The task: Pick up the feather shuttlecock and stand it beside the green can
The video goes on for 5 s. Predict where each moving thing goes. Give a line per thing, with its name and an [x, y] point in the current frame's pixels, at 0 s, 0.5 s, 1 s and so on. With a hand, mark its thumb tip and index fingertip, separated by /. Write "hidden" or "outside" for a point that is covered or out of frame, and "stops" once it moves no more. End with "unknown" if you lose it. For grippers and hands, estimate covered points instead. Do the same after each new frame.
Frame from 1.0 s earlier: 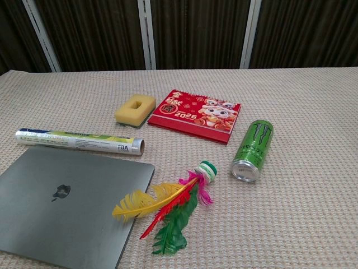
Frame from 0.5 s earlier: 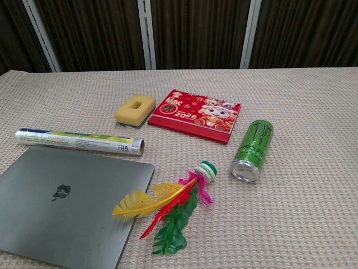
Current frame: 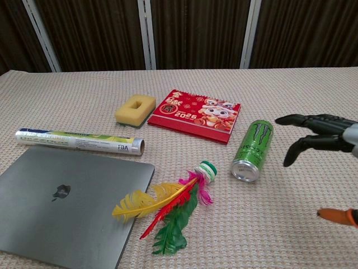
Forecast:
colorful feather shuttlecock: [172, 203] [172, 203] [172, 203] [173, 203] [176, 197] [185, 182] [194, 163] [205, 140] [217, 124] [225, 121] [225, 121]
five-fingered robot hand: [318, 213]/[286, 165] [225, 244]/[196, 197] [189, 253]/[162, 211] [171, 253]/[151, 221] [168, 241]/[161, 223] [179, 208]/[180, 199] [188, 176]/[192, 170] [199, 143]/[202, 138] [220, 113]/[223, 108] [257, 89]/[253, 72] [329, 68]/[290, 4]

